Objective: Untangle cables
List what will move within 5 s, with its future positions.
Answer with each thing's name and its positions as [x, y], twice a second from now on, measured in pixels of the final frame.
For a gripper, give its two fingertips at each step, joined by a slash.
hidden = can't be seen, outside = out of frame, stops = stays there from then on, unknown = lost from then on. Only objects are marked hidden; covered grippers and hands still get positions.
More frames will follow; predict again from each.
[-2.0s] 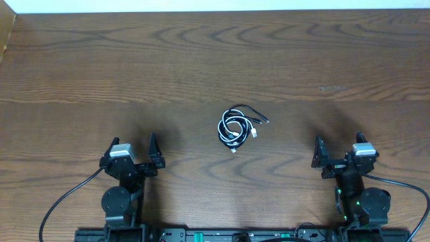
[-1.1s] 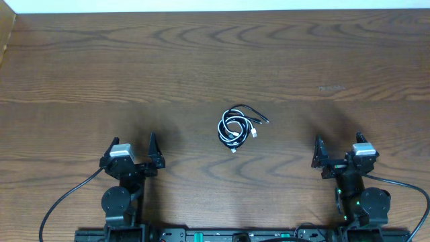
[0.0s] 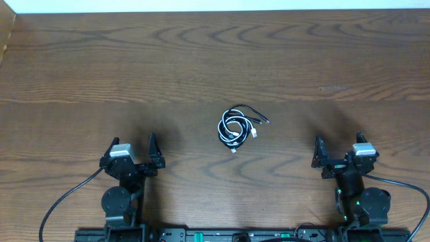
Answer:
robot's left gripper: [120, 139]/[153, 135] [119, 139]/[153, 135] [121, 138]/[154, 134] [133, 129]/[165, 130] [151, 96]/[181, 100] [194, 91]/[222, 96] [212, 96]/[236, 101] [219, 114]/[232, 113] [224, 127]/[234, 126] [224, 130]/[233, 129] [225, 131]/[227, 131]
robot's right gripper: [318, 136]/[355, 134] [318, 136]/[355, 134] [318, 136]/[356, 133] [314, 138]/[351, 133] [307, 130]/[342, 123] [294, 107]/[324, 103] [284, 91]/[305, 85] [296, 90]/[311, 93] [302, 94]/[318, 99] [302, 95]/[320, 101] [303, 94]/[323, 100]

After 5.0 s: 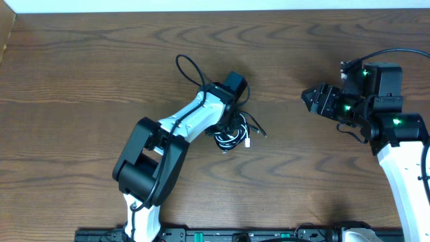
black cable: [235, 130] [239, 123] [243, 102] [244, 83] [235, 87] [220, 82] [211, 80] [203, 78] [203, 77] [208, 77] [210, 76]
white cable: [231, 131] [236, 122] [241, 103] [245, 80] [234, 84] [220, 80] [212, 76] [205, 71] [204, 70] [206, 70] [209, 68]
robot's left gripper: [225, 131]/[227, 131] [241, 103]/[242, 102] [241, 80]/[243, 80] [245, 59]/[246, 59] [223, 46]/[225, 45] [216, 43]/[217, 42] [216, 42]/[217, 42] [201, 33]/[202, 33] [200, 34]/[201, 34] stops
robot's right gripper: [303, 94]/[323, 100] [294, 89]/[311, 93] [275, 96]/[291, 99] [265, 89]/[280, 91] [239, 85]/[253, 89] [221, 74]/[236, 79] [223, 86]/[225, 87] [237, 89]/[238, 90] [207, 90]/[216, 88] [214, 77]/[226, 76] [216, 75]/[228, 74]

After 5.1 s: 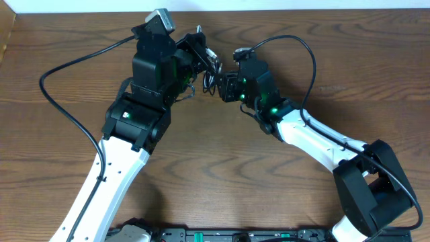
black cable: [210, 76] [209, 79] [213, 89] [216, 99] [220, 108] [226, 104] [234, 104] [242, 101] stops
white cable: [209, 67] [208, 71] [212, 83] [215, 95] [219, 108] [225, 108] [237, 103] [241, 104] stops
robot's left gripper: [201, 37]/[202, 36] [204, 39]/[205, 38] [209, 46]/[210, 45] [208, 57]/[209, 57] [207, 73]/[209, 73] [204, 99]/[205, 98] [220, 94]/[240, 97] [215, 107]/[232, 114] [203, 112]/[220, 108] [207, 111]/[216, 107] [217, 108]/[218, 107]
robot's right gripper: [216, 76]/[227, 75] [212, 75]/[224, 73] [212, 78]/[222, 76] [211, 86]/[222, 85] [218, 99]/[227, 98] [239, 97]/[247, 97] [263, 99]/[271, 101] [267, 104]/[276, 106] [267, 105]/[278, 107] stops

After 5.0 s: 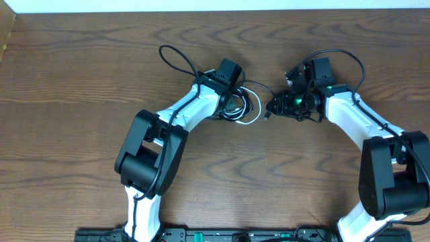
black cable: [243, 102] [240, 103] [237, 103] [240, 95] [243, 84] [249, 81] [256, 81] [249, 102] [252, 110] [253, 109] [256, 105]
white cable: [241, 106] [239, 106] [237, 106] [243, 97] [243, 84] [253, 85] [265, 90] [260, 105] [263, 104] [263, 104] [266, 101]
robot's left gripper: [217, 108]/[218, 107] [218, 115]/[220, 114] [220, 96]/[221, 95] [230, 74]/[231, 73] [232, 71]/[233, 70] [235, 64]/[235, 63] [219, 43]/[219, 42] [208, 57]/[209, 56] [209, 91]/[231, 81] [223, 120]/[243, 108] [250, 127]/[265, 108]
robot's right gripper: [268, 107]/[278, 109] [265, 104]/[274, 106] [265, 83]/[275, 82] [260, 98]/[271, 99] [262, 89]/[274, 90] [251, 84]/[262, 86] [275, 103]/[282, 107] [279, 115]/[279, 115] [281, 111]/[281, 111] stops

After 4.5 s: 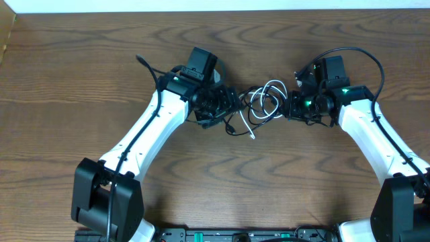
black cable: [253, 109] [256, 105] [259, 101] [262, 100] [261, 97] [250, 86] [229, 81] [192, 84] [232, 94] [225, 95] [240, 96]
white cable: [263, 104] [266, 101] [269, 98] [268, 98] [264, 96] [260, 81] [243, 68] [206, 61] [229, 76] [221, 74] [235, 75]
robot's left gripper: [223, 120]/[243, 108] [250, 127]/[265, 108] [254, 133]/[266, 114] [260, 123]/[261, 121] [238, 91]/[238, 90] [227, 44]/[228, 43] [214, 23]/[214, 23] [206, 26]/[206, 25] [224, 39]/[224, 38] [235, 46]/[235, 45] [237, 50]/[238, 49]
robot's right gripper: [281, 110]/[282, 110] [282, 109]/[283, 109] [282, 108]/[284, 109] [283, 109]/[285, 109] [300, 104]/[301, 105] [297, 109]/[297, 109] [305, 115]/[305, 115] [311, 105]/[324, 111] [271, 85]/[284, 83] [244, 72]/[256, 70] [226, 77]/[239, 73]

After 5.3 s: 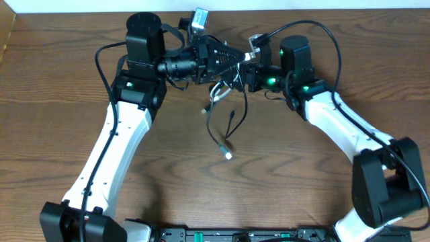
black cable: [227, 107] [239, 98] [229, 91] [259, 134] [253, 129] [253, 124] [255, 120] [255, 120] [254, 120] [245, 122] [241, 122]
white cable: [229, 83] [239, 79] [248, 74] [282, 117] [270, 117] [266, 112] [267, 105] [267, 105] [267, 105] [259, 110] [260, 109]
robot's left gripper: [244, 56]/[244, 55] [237, 56]/[237, 55] [222, 41]/[222, 40] [204, 41]/[204, 40] [201, 67]/[202, 66] [225, 81]/[236, 81] [270, 79]/[280, 80] [268, 93]/[279, 93] [263, 100]/[274, 99] [256, 105]/[257, 105] [265, 92]/[266, 92]
robot's right gripper: [222, 73]/[234, 70] [234, 81]/[248, 84] [251, 87]/[265, 92] [280, 113]/[290, 116] [271, 103]/[286, 104] [312, 91]/[330, 99] [321, 93]/[339, 100] [321, 95]/[338, 103] [321, 96]/[339, 103] [321, 96]/[339, 104] [312, 95]/[330, 101]

